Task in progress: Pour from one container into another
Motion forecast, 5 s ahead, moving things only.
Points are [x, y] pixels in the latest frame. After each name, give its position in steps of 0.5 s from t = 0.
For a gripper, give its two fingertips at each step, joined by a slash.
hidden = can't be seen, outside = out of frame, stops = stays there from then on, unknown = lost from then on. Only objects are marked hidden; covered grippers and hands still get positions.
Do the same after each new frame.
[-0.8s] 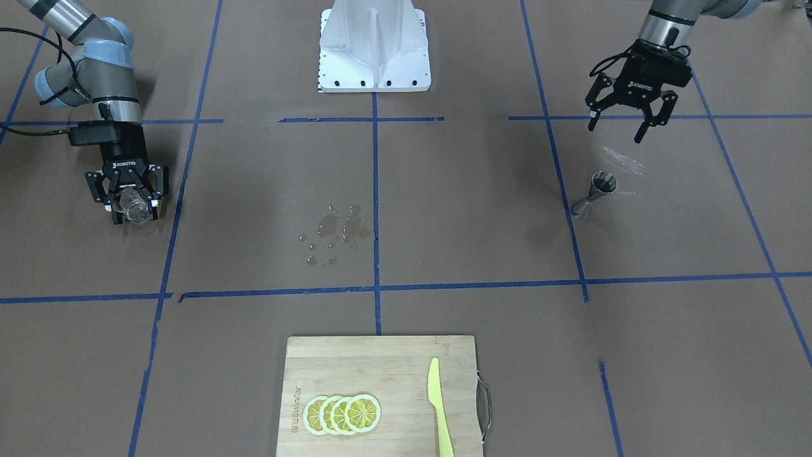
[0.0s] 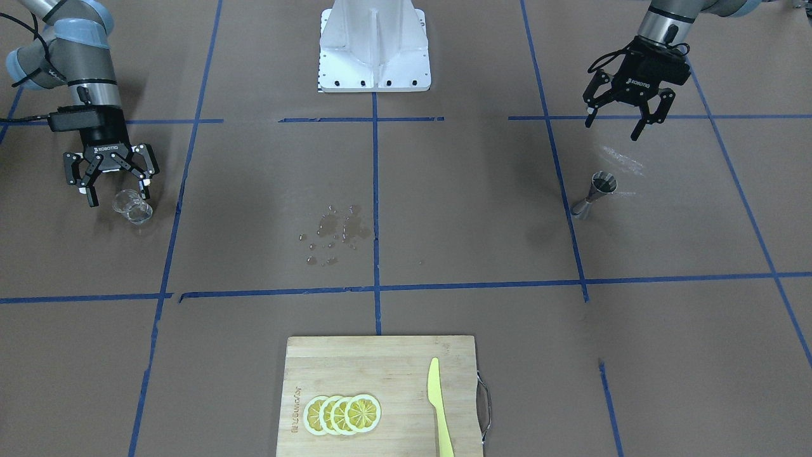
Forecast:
robot's left gripper: [631, 140]/[588, 128] [629, 139]/[587, 126] [618, 131]/[578, 116] [614, 113]/[576, 97] [619, 82]/[582, 66] [682, 97]/[634, 81] outside/[757, 150] outside outside outside outside
robot's right gripper: [146, 203]/[97, 209] [150, 175]/[103, 184] [171, 124]/[124, 134] [161, 64]/[113, 70] [114, 61]/[59, 67] [18, 76]/outside outside outside outside outside outside

